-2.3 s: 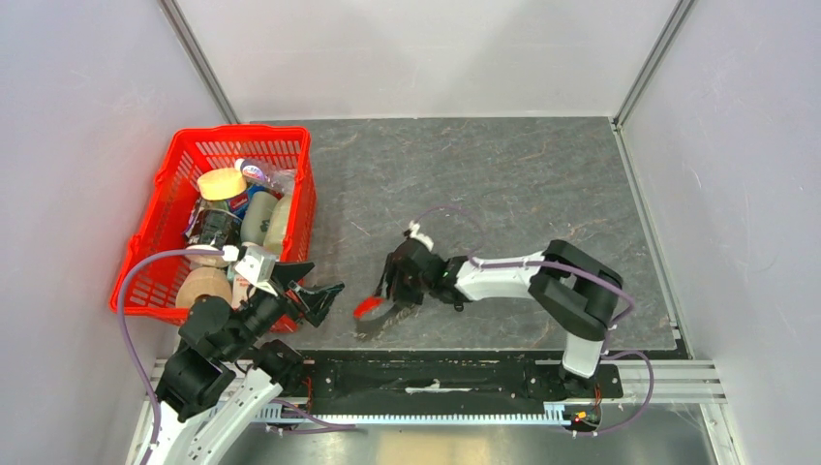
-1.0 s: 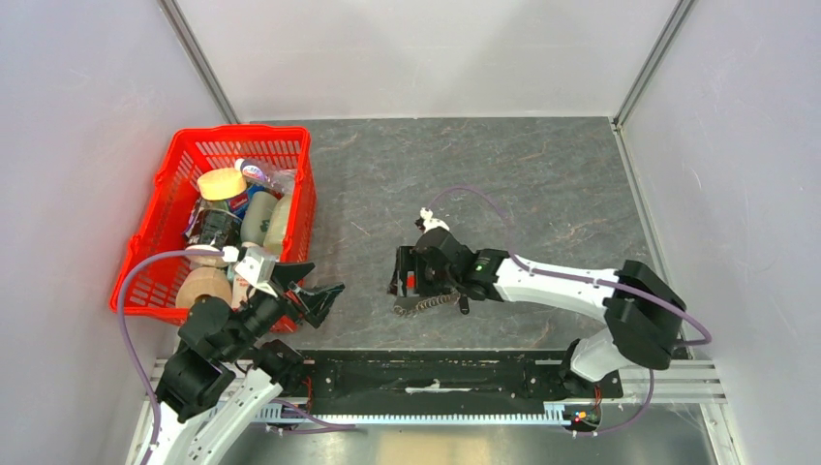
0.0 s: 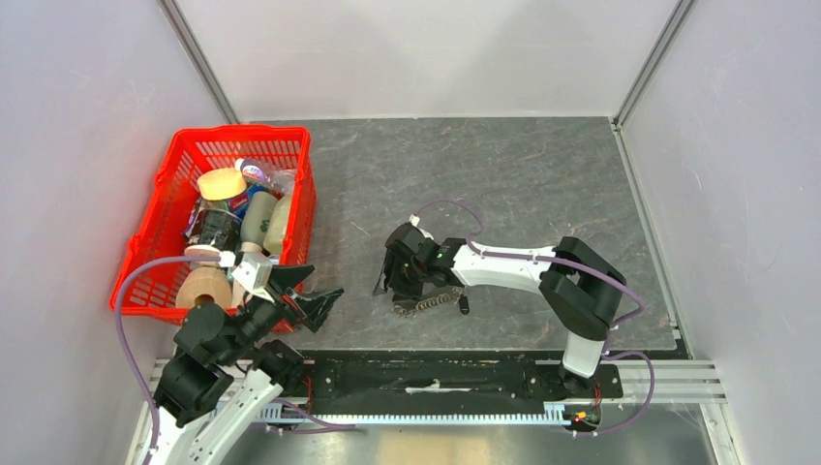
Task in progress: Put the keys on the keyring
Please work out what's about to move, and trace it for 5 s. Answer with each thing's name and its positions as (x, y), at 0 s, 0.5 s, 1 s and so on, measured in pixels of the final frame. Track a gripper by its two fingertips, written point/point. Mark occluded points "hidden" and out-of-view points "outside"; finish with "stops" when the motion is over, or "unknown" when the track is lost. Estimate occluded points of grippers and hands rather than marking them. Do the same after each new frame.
metal keyring holder with red handle: (423, 297) (423, 297) (423, 297) (423, 297) (421, 298) (421, 298) (421, 298) (420, 298) (419, 296) (418, 280) (409, 260)
robot's left gripper: (316, 266)/(342, 285) (315, 267)/(340, 287) (315, 267)/(341, 287) (315, 267)/(340, 288) (315, 268)/(340, 289) (315, 268)/(340, 289) (315, 268)/(340, 289) (315, 268)/(340, 289) (326, 269)/(348, 289) (342, 255)/(364, 265) (364, 240)/(383, 245)
robot's right gripper: (377, 292)/(394, 297) (387, 293)/(402, 298) (388, 297)/(402, 301) (384, 299)/(399, 303) (386, 306)/(399, 309) (393, 309)/(400, 311) (393, 309)/(398, 310) (393, 308)/(393, 308) (396, 304)/(396, 304) (399, 270)/(399, 270) (407, 233)/(407, 233)

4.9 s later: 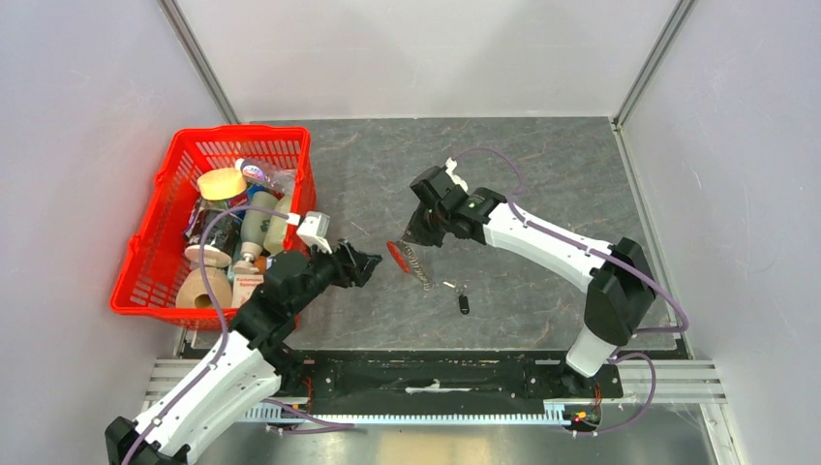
metal keyring holder with red handle: (408, 261) (411, 255) (406, 241) (407, 226) (407, 224) (402, 220) stops
robot's left gripper: (360, 251)/(380, 255) (389, 222)/(404, 230) (391, 225)/(401, 233) (392, 228)/(400, 236) (400, 223)/(411, 233) (401, 205)/(412, 213) (410, 205)/(420, 214) (399, 200)/(410, 207) (401, 200)/(410, 206) (402, 200)/(407, 203) (401, 199)/(404, 201)
robot's right gripper: (407, 238)/(407, 238) (410, 230)/(410, 230) (413, 220)/(413, 220) (411, 199)/(411, 199) (411, 193)/(411, 193) (410, 193)/(410, 193) (408, 193)/(408, 193) stops

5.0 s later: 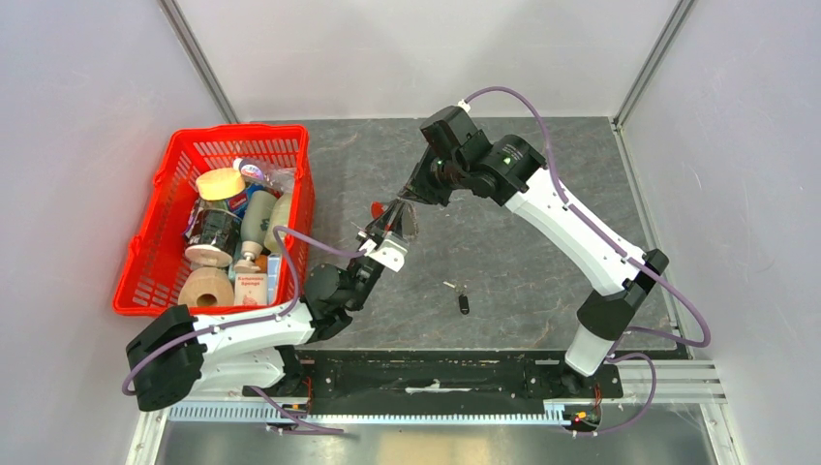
metal keyring holder with red handle: (398, 220) (399, 222) (398, 227) (398, 227) (397, 229) (398, 245) (396, 263) (399, 284) (400, 299) (399, 313) (389, 305)
robot's left gripper: (401, 199)/(404, 201) (402, 199)/(402, 199) (401, 204)/(401, 204) (402, 208)/(402, 208) (401, 211)/(401, 211) (400, 225)/(400, 225) (403, 245)/(403, 245) (399, 272)/(399, 272) (385, 289)/(385, 289) stops
robot's right gripper: (403, 193)/(403, 193) (401, 195)/(401, 195) (402, 197)/(402, 197) (403, 201)/(403, 201) (416, 201)/(418, 202) (435, 211)/(442, 212) (459, 254)/(469, 249) (480, 284)/(493, 282) (467, 277)/(480, 278) (465, 285)/(477, 288) (458, 289)/(468, 292)

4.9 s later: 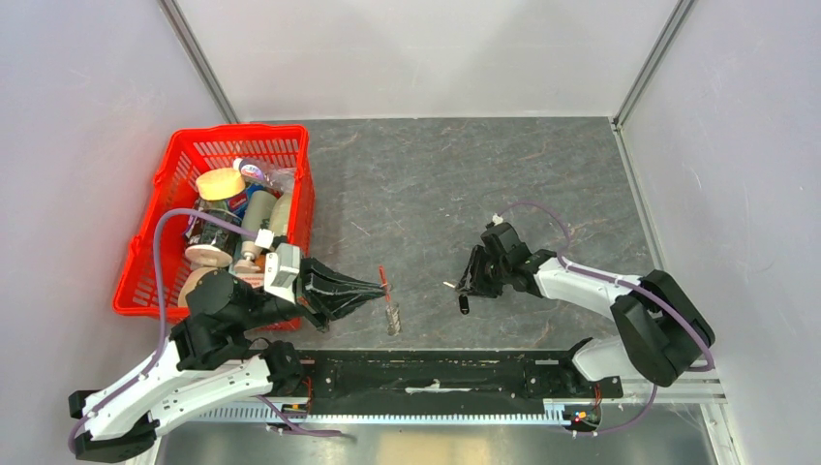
metal keyring holder with red handle: (390, 304) (385, 306) (387, 309) (396, 314) (407, 304) (416, 303) (419, 299) (412, 302) stops
key with black tag: (460, 298) (460, 298) (458, 299) (463, 299) (471, 275) (474, 287) (455, 300) (429, 297) (420, 293) stops
robot's left gripper: (386, 289)/(386, 289) (388, 290)/(388, 290) (388, 291)/(388, 291) (393, 293)/(393, 293) (404, 293)/(404, 293) (412, 290)/(412, 290) (415, 285)/(415, 285) (412, 283)/(412, 283) (409, 282)/(409, 282) stops
robot's right gripper: (458, 289)/(468, 292) (460, 291)/(466, 294) (462, 293)/(462, 293) (467, 294)/(467, 294) (479, 268)/(479, 268) (481, 281)/(481, 281) (456, 290)/(456, 290) (429, 283)/(429, 283) (415, 283)/(415, 283) (411, 277)/(411, 277) (410, 277)/(410, 277)

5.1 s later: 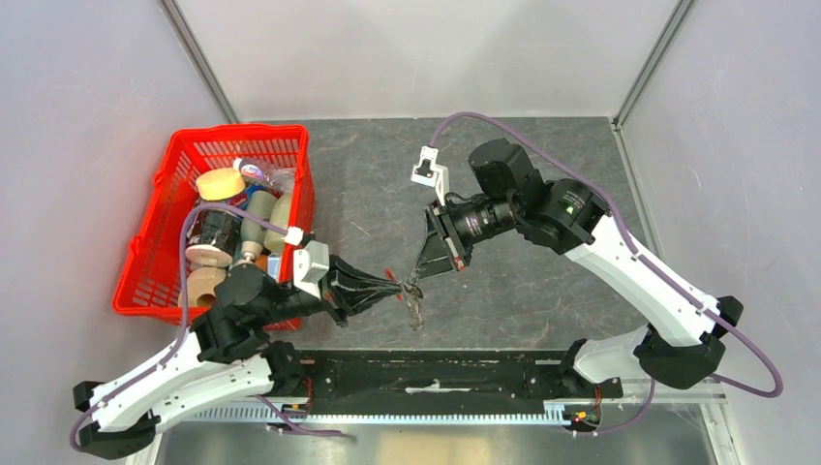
metal keyring holder with red handle: (408, 299) (402, 306) (407, 309) (415, 308) (419, 311) (418, 309) (419, 318) (426, 315) stops
key with black tag: (416, 289) (412, 295) (414, 302) (421, 302) (426, 304) (427, 304) (425, 307) (433, 309) stops
robot's left gripper: (402, 286)/(402, 286) (401, 289)/(401, 289) (405, 289)/(405, 289) (414, 292)/(414, 292) (416, 290)/(416, 290) (418, 290)/(418, 290) (416, 291)/(416, 291) (417, 288)/(415, 296) (412, 281)/(410, 296) (427, 289)/(426, 296) (425, 298)/(425, 298)
robot's right gripper: (410, 277)/(410, 277) (407, 284)/(407, 284) (422, 287)/(424, 279) (434, 280)/(435, 263) (427, 299)/(425, 281) (421, 299)/(420, 290) (420, 294)/(420, 293) (423, 291)/(423, 291) (432, 301)/(432, 301) stops

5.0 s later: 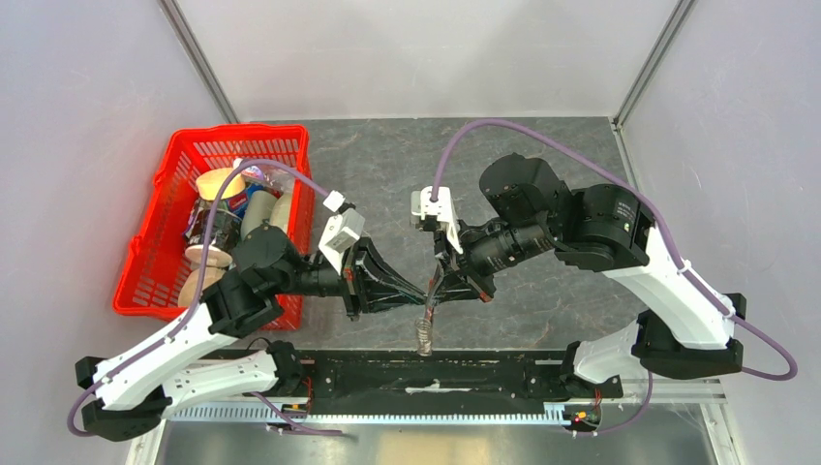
metal keyring holder with red handle: (427, 317) (426, 319) (417, 321) (419, 312) (413, 306) (414, 299) (413, 297) (412, 295) (418, 301) (426, 316) (427, 327)
key with black tag: (431, 312) (432, 313) (426, 316) (427, 303) (420, 296) (422, 290) (421, 288) (421, 286) (430, 293) (442, 306) (443, 315)
robot's left gripper: (425, 298)/(425, 298) (425, 301)/(425, 301) (417, 300)/(417, 300) (416, 287)/(416, 287) (411, 276)/(411, 276) (410, 272)/(410, 272) (410, 269)/(410, 269) (407, 266)/(407, 266) (416, 281)/(416, 283) (404, 298)/(402, 306) (425, 297)/(423, 307)
robot's right gripper: (428, 300)/(428, 300) (428, 302)/(428, 292) (434, 303)/(435, 283) (420, 296)/(421, 275) (422, 293)/(422, 276) (417, 281)/(417, 270) (413, 274)/(413, 271) (412, 271)/(412, 271) (420, 279)/(420, 279) (435, 297)/(435, 297) (432, 305)/(432, 305)

